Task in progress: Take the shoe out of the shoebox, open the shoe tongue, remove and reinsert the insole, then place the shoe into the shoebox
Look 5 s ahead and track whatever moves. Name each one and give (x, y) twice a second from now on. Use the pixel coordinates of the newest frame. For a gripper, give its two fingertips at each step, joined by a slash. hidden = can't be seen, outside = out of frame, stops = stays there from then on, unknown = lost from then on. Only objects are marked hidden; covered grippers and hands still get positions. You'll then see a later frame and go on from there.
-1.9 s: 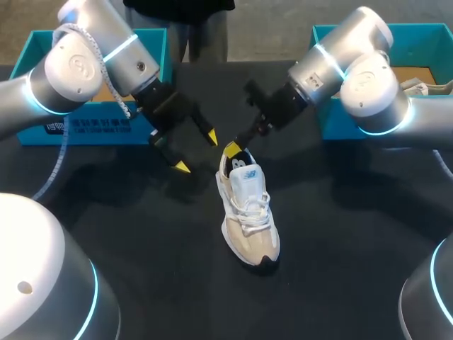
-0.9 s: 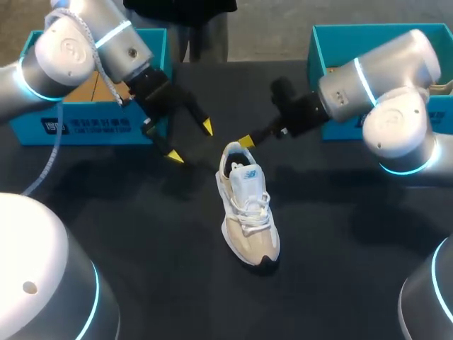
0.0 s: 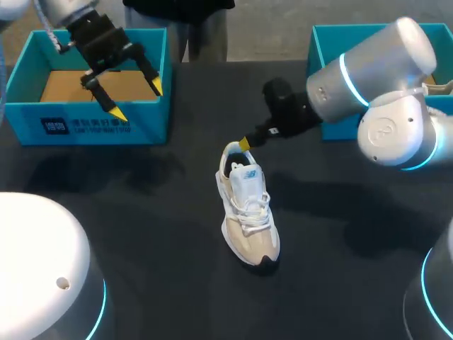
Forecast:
robot's left gripper: (159, 97)/(128, 120) (142, 93)/(112, 116) (127, 75)/(97, 99) (118, 63)/(89, 88) stops
robot's right gripper: (242, 148)/(242, 148) (235, 149)/(235, 149) (238, 154)/(238, 154) (240, 156)/(240, 156) (244, 170)/(244, 170) (242, 182)/(242, 182) (240, 178)/(240, 178) (240, 177)/(240, 177) (241, 170)/(241, 170) (241, 175)/(241, 175) (247, 175)/(247, 175)

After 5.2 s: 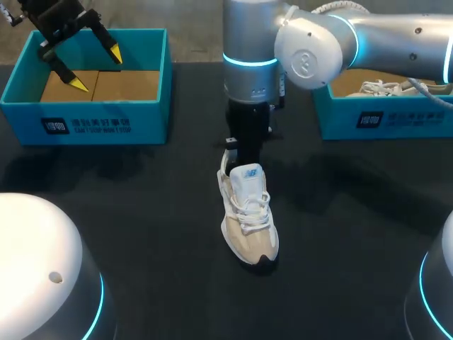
robot's right gripper: (247, 179)/(247, 179) (235, 185)/(258, 182) (228, 187)/(264, 181) (223, 183)/(260, 177) (238, 186)/(254, 184) (242, 185)/(256, 183) (237, 173)/(254, 167) (226, 177)/(255, 158) (231, 165)/(248, 137) (243, 158)/(241, 129) (247, 166)/(236, 139)

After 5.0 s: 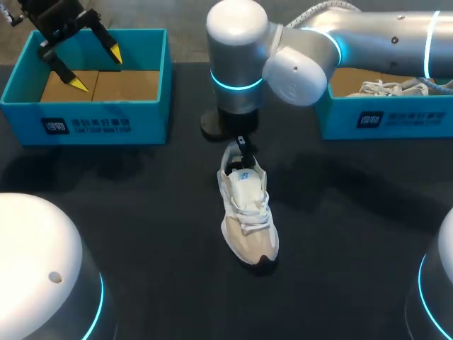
white and beige sneaker: (248, 204) (247, 201) (246, 198) (245, 195) (254, 159) (261, 130) (265, 127) (293, 115) (344, 86) (396, 58) (410, 46)
robot's right gripper: (247, 166)/(236, 139) (241, 167)/(234, 140) (240, 161)/(239, 153) (239, 155)/(239, 150) (249, 117)/(249, 111) (261, 82)/(261, 76) (261, 82)/(261, 76) (286, 70)/(286, 65) (339, 45)/(338, 40) (379, 27)/(378, 22) (400, 14)/(399, 10)

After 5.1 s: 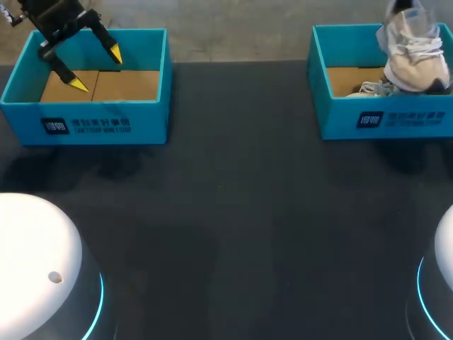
white and beige sneaker: (413, 44) (417, 40) (420, 37) (417, 31) (409, 27) (404, 21) (400, 19) (399, 23) (397, 33) (393, 48) (389, 59)
robot's right gripper: (402, 13)/(401, 9) (402, 13)/(401, 9) (423, 7)/(423, 3) (446, 7)/(449, 3) outside outside outside outside (451, 30)/outside (446, 45)/(452, 44) (439, 56)/(445, 55)

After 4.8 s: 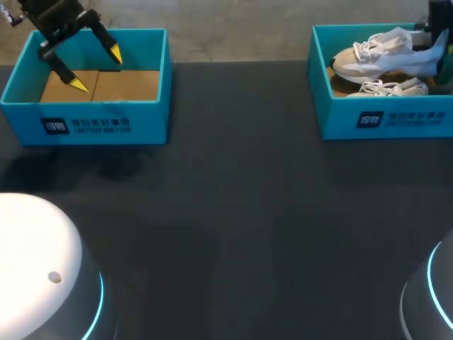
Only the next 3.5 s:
white and beige sneaker: (391, 55) (387, 64) stops
robot's left gripper: (118, 65)/(88, 90) (118, 65)/(88, 90) (118, 65)/(88, 90) (118, 65)/(88, 90) (129, 53)/(108, 78) (135, 51)/(132, 75) (128, 58)/(143, 78) (127, 73)/(156, 79)
robot's right gripper: (442, 52)/(448, 51) (436, 61)/(441, 60) (434, 66)/(439, 65) (424, 57)/(447, 55) (417, 51)/(451, 47) (417, 56)/(452, 53) (416, 62)/(451, 58) (423, 72)/outside

